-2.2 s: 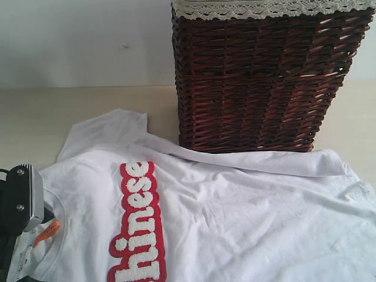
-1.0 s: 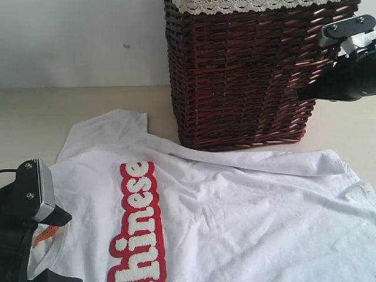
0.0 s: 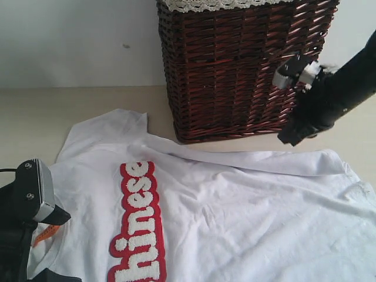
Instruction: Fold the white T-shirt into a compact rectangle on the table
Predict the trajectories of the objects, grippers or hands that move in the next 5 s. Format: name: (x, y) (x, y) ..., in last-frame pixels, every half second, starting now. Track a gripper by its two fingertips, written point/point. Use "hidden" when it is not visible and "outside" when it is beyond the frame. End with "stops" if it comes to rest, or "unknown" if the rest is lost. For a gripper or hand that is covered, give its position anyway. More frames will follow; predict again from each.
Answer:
white T-shirt with red lettering: (189, 211) (190, 211) (200, 207) (203, 206) (203, 206) (203, 206) (202, 209) stops
robot's left gripper: (68, 221)/outside (68, 220)/outside (68, 220)/outside (91, 209)/(101, 272) (131, 279)/outside outside outside outside (120, 159)/(121, 159) outside outside
robot's right gripper: (280, 138)/(280, 138) (290, 180)/(291, 180) (304, 159)/(304, 159) (294, 119)/(294, 119) (353, 122)/(353, 122) (356, 207)/(356, 207) (358, 234)/(358, 234) (352, 219)/(352, 219) outside (362, 62)/(362, 62) outside

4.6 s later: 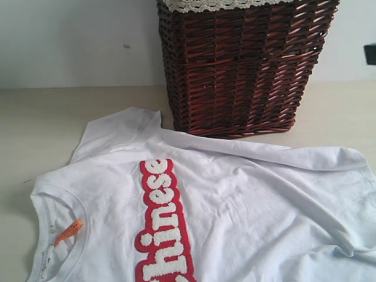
robot's right gripper: outside outside outside outside outside outside outside (373, 221)/(373, 220) (364, 248)/(364, 248) outside (351, 156)/(351, 156)

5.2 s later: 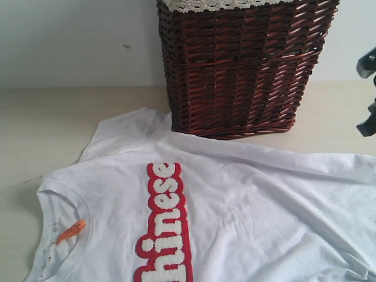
white T-shirt with red lettering: (205, 210) (204, 211) (202, 212) (202, 213) (202, 213) (208, 210) (214, 207) (214, 209) stops
robot's right gripper: (369, 113)/outside (364, 148)/outside (353, 189)/(354, 189) (355, 159)/(363, 148) (353, 181)/(373, 181) (351, 182)/(352, 182) (369, 145)/(370, 145) (370, 141)/outside outside outside outside

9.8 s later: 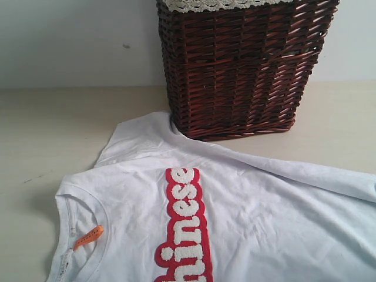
white T-shirt with red lettering: (213, 214) (213, 214) (213, 214) (213, 214) (213, 214) (213, 214) (217, 213) (223, 211) (229, 209) stops
robot's right gripper: outside outside outside outside outside outside outside (369, 157)/(369, 158) outside outside outside

